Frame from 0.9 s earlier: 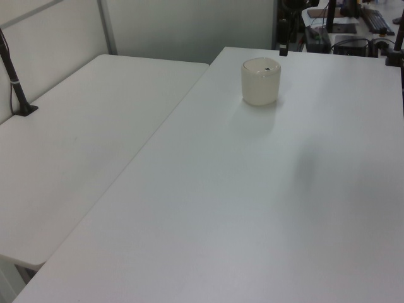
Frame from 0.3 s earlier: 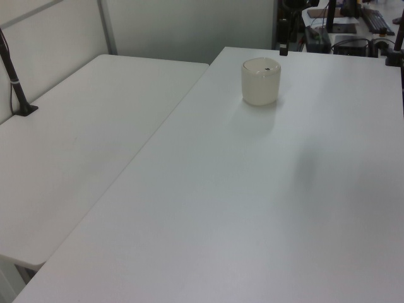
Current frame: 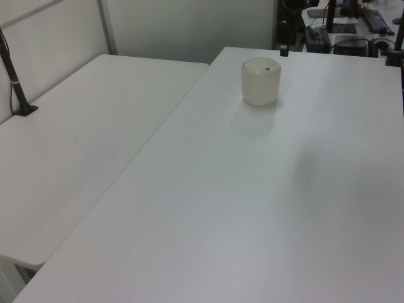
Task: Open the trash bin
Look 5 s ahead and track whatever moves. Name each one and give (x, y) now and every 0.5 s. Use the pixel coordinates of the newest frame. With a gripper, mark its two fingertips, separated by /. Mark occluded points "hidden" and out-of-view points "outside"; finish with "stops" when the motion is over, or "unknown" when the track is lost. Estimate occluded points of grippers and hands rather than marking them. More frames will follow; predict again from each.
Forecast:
cream trash bin lid: (261, 65) (261, 65) (261, 65) (261, 65) (261, 65) (261, 65) (261, 66) (257, 55) (256, 48) stops
gripper: (292, 44)/(285, 56) (288, 53)/(288, 54) (288, 51)/(288, 51) (274, 51)/(274, 51) (263, 54)/(263, 54) (264, 64)/(264, 64) (266, 68)/(266, 68) (266, 58)/(266, 58) (267, 42)/(267, 42) (281, 45)/(280, 47) (288, 40)/(281, 51)

